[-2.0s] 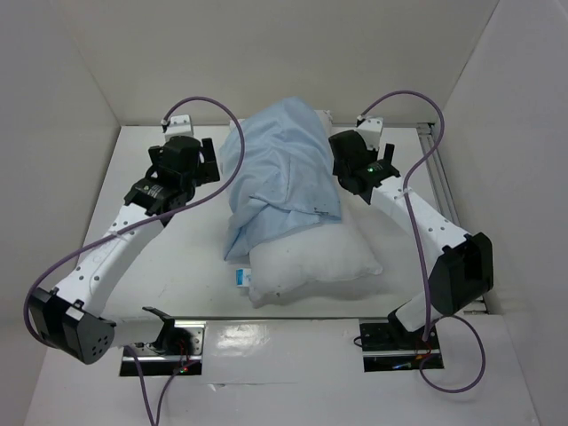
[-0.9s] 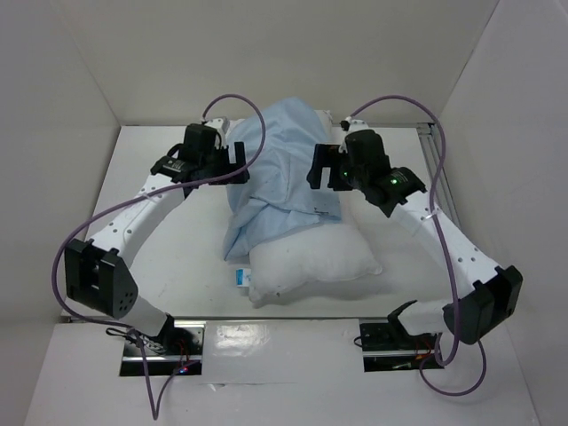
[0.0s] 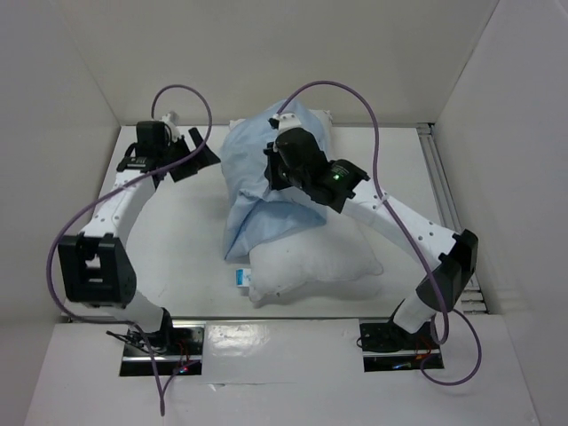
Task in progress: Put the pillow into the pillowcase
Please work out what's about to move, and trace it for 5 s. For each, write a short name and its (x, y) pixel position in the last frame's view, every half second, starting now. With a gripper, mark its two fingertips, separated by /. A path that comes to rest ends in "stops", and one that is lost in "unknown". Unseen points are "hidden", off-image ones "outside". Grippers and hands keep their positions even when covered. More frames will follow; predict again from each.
white pillow: (300, 208) (300, 208) (300, 208) (300, 208) (300, 208) (303, 206) (354, 187) (362, 184) stops
light blue pillowcase: (273, 176) (273, 176) (232, 178) (183, 182) (183, 213) (185, 214) (189, 214) stops
robot's left gripper: (197, 172)/(218, 161) (226, 166)/(234, 156) (171, 110)/(171, 110) (107, 114)/(114, 108) (151, 145)/(173, 134) (201, 155)/(224, 149) (205, 160)/(229, 156) (193, 235)/(218, 233) (196, 241)/(219, 240) (208, 242)/(211, 242) (210, 191)/(210, 191)
robot's right gripper: (268, 172)/(268, 172) (284, 170)/(284, 170) (288, 151)/(288, 151) (256, 134)/(260, 133) (296, 155)/(327, 151) (326, 228)/(326, 228) (372, 159)/(402, 166) (314, 175)/(345, 173) (317, 181)/(347, 179) (317, 181)/(347, 179) (301, 161)/(332, 160)

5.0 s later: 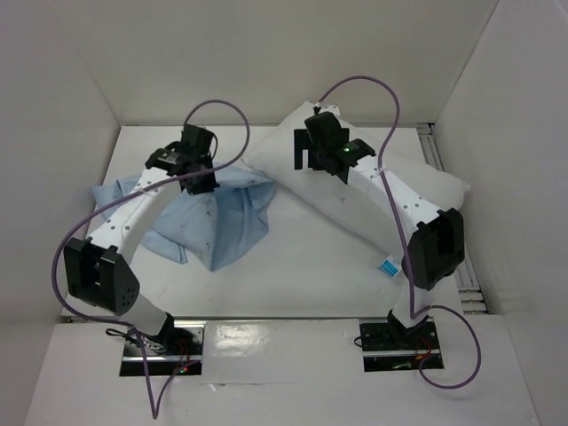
white pillow: (362, 184) (359, 185) (353, 208) (344, 222) (334, 215) (325, 211) (322, 211) (317, 223) (316, 225) (315, 230) (317, 245)
light blue pillowcase: (193, 213) (193, 211) (192, 210) (190, 208) (184, 204) (180, 200) stops
robot's left gripper: (210, 190)/(210, 190) (199, 183)/(199, 183) (190, 179)/(190, 179) (193, 174)/(193, 174) (190, 176)/(190, 176) (191, 181)/(191, 181) (190, 180)/(190, 180) (195, 192)/(195, 192) (198, 186)/(198, 186) (196, 185)/(196, 185) (189, 182)/(189, 182)
robot's right gripper: (301, 161)/(332, 160) (308, 157)/(308, 157) (329, 203)/(329, 203) (312, 217)/(312, 217) (298, 193)/(298, 193) (279, 187)/(279, 187) (285, 178)/(285, 178) (259, 217)/(282, 203) (235, 160)/(265, 146) (257, 196)/(257, 196) (265, 219)/(265, 219)

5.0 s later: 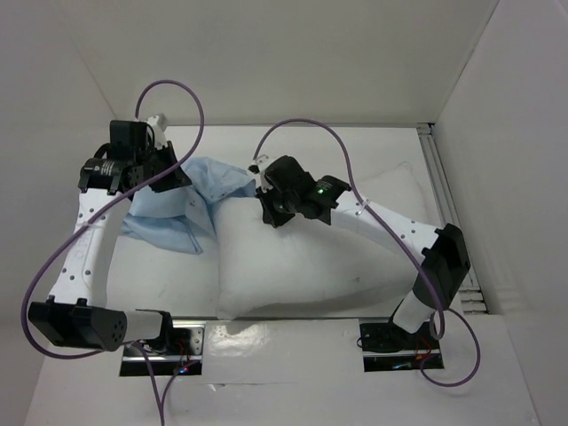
white pillow: (318, 247) (311, 219) (310, 201) (308, 214) (309, 231) (309, 234) (309, 234) (309, 234) (309, 234) (309, 234) (310, 226)
light blue pillowcase: (179, 203) (180, 199) (180, 196) (174, 205) (175, 211) (173, 213) (172, 214) (172, 216) (170, 218) (170, 216) (169, 211)
robot's left gripper: (190, 182)/(190, 182) (187, 195)/(187, 195) (185, 199)/(185, 199) (196, 195)/(196, 195) (187, 194)/(205, 192) (186, 190)/(209, 190) (185, 172)/(208, 174) (183, 170)/(215, 175) (201, 193)/(225, 201) (217, 168)/(217, 168) (227, 163)/(227, 163)
robot's right gripper: (266, 218)/(266, 218) (258, 174)/(258, 174) (278, 147)/(278, 147) (257, 170)/(257, 170) (256, 208)/(256, 208) (256, 206)/(256, 206) (257, 206)/(257, 206) (257, 206)/(257, 206) (256, 207)/(256, 207) (256, 205)/(256, 205) (257, 195)/(257, 195)

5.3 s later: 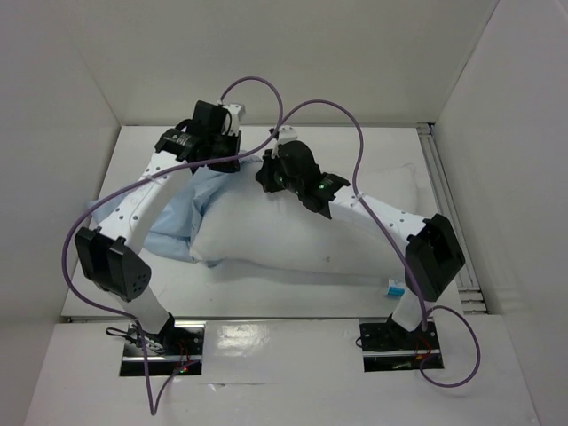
white pillow: (311, 220) (313, 216) (314, 215) (314, 216) (318, 211) (315, 205) (306, 199) (306, 199) (307, 200) (307, 201) (299, 209)
light blue pillowcase: (169, 208) (174, 205) (176, 203) (176, 203) (178, 199) (183, 195) (179, 194) (174, 196) stops
robot's left gripper: (238, 168)/(238, 168) (196, 179)/(225, 177) (187, 217)/(210, 208) (193, 220)/(204, 213) (195, 215)/(195, 215) (194, 204)/(194, 204) (192, 182)/(192, 182) (190, 187)/(209, 180) (183, 173)/(206, 169) (211, 192)/(213, 192) (258, 156)/(258, 156)
robot's right gripper: (259, 175)/(259, 175) (268, 163)/(275, 163) (252, 172)/(277, 166) (221, 222)/(246, 203) (225, 228)/(231, 224) (236, 197)/(236, 197) (217, 187)/(217, 187) (229, 201)/(251, 191) (292, 164)/(324, 163) (313, 187)/(340, 188) (311, 179)/(311, 179)

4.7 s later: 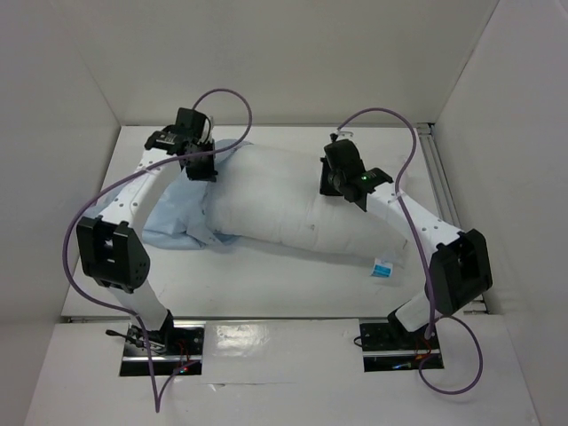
white pillow: (307, 201) (294, 214) (291, 215) (291, 215) (290, 211) (289, 197) (287, 208) stops
light blue pillowcase: (169, 200) (178, 201) (172, 202) (172, 201) (177, 194) (197, 175) (193, 170) stops
robot's left gripper: (215, 180)/(215, 180) (274, 180)/(274, 180) (248, 165)/(268, 168) (244, 142)/(265, 144) (255, 154)/(255, 154) (283, 155)/(283, 155) (288, 160)/(316, 167) (189, 204)/(220, 197) (189, 235)/(213, 224) (192, 224)/(213, 214) (196, 219)/(208, 213)
robot's right gripper: (323, 187)/(324, 187) (301, 189)/(301, 189) (287, 189)/(308, 189) (350, 157)/(381, 168) (355, 203)/(363, 208) (333, 186)/(333, 186) (357, 191)/(376, 201) (347, 146)/(377, 152) (304, 184)/(335, 181) (309, 194)/(341, 190) (313, 197)/(345, 193)

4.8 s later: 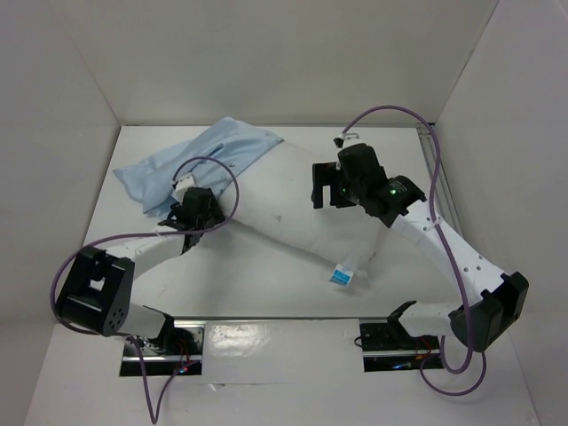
white pillow: (289, 204) (289, 205) (312, 169) (306, 188) (292, 210) (290, 211) (290, 211) (284, 210) (306, 170) (289, 196) (284, 203)
light blue pillowcase: (195, 168) (195, 169) (199, 164) (198, 175) (194, 190) (193, 194) (193, 194) (191, 192) (228, 186) (212, 173) (207, 169)
robot's left gripper: (197, 220)/(217, 211) (204, 211)/(204, 211) (241, 172)/(241, 172) (276, 192)/(276, 192) (261, 200)/(283, 202) (246, 141)/(272, 142) (227, 148)/(252, 151) (246, 152)/(246, 152) (292, 139)/(292, 139) (301, 156)/(326, 165) (207, 194)/(233, 191)
robot's right gripper: (313, 197)/(345, 193) (306, 207)/(336, 200) (317, 167)/(317, 167) (322, 190)/(322, 190) (310, 209)/(326, 208) (318, 184)/(349, 185) (371, 202)/(396, 217) (348, 213)/(348, 213) (341, 155)/(341, 155) (353, 215)/(354, 216) (343, 191)/(367, 202)

